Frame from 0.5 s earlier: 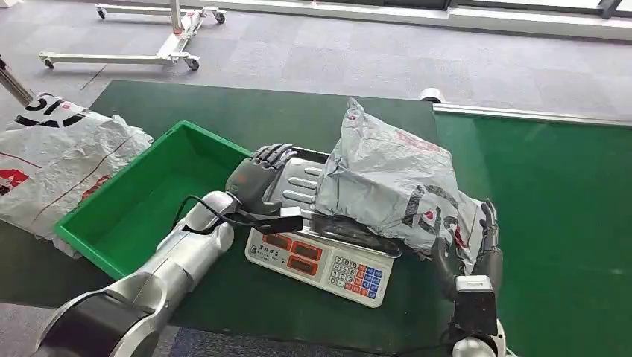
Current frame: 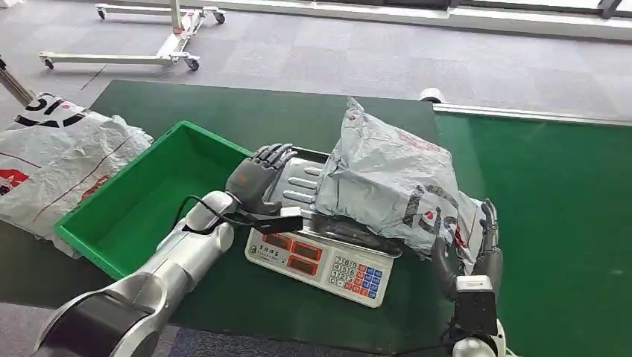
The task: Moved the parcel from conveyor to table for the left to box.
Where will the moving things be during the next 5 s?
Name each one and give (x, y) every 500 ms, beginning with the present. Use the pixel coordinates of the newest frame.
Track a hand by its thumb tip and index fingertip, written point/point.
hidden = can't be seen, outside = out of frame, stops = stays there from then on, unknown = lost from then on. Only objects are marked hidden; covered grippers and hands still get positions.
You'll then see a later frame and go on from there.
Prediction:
left robot hand: (280, 206)/(296, 152) (308, 209)/(332, 154) (336, 211)/(368, 157) (348, 212)/(382, 158) (348, 212)/(383, 158) (348, 212)/(383, 158) (348, 211)/(383, 157) (342, 216)/(376, 166) (330, 226)/(361, 184) (328, 223)/(354, 187) (330, 225)/(344, 199)
right robot hand: (438, 239)/(486, 203) (419, 244)/(462, 209) (399, 249)/(437, 214) (391, 251)/(428, 215) (390, 251)/(428, 215) (389, 250)/(428, 214) (389, 249)/(428, 213) (386, 250)/(424, 216) (380, 255)/(414, 221) stops

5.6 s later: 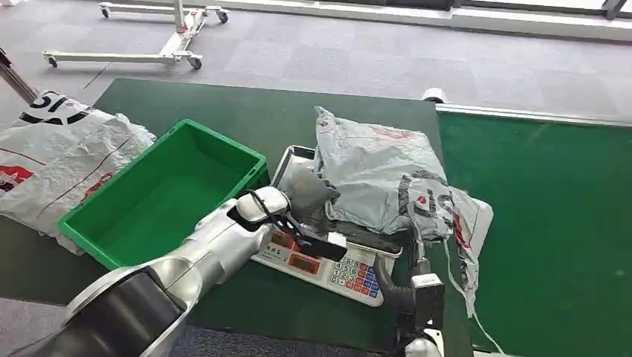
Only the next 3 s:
grey plastic mailer parcel: (380, 177) (373, 158) (267, 147) (176, 147) (152, 185) (156, 199) (148, 220)
green plastic crate: (161, 201) (161, 201) (164, 209) (166, 215) stops
left robot hand: (327, 219)/(338, 195) (318, 176)/(329, 148) (196, 160)/(204, 138) (90, 166)/(96, 147) (59, 240)/(59, 218) (61, 256)/(40, 218) (36, 274)/(5, 242)
right robot hand: (378, 255)/(413, 222) (384, 253)/(420, 223) (400, 259)/(437, 232) (413, 264)/(451, 240) (418, 264)/(455, 242) (418, 261)/(456, 236) (421, 259)/(458, 235)

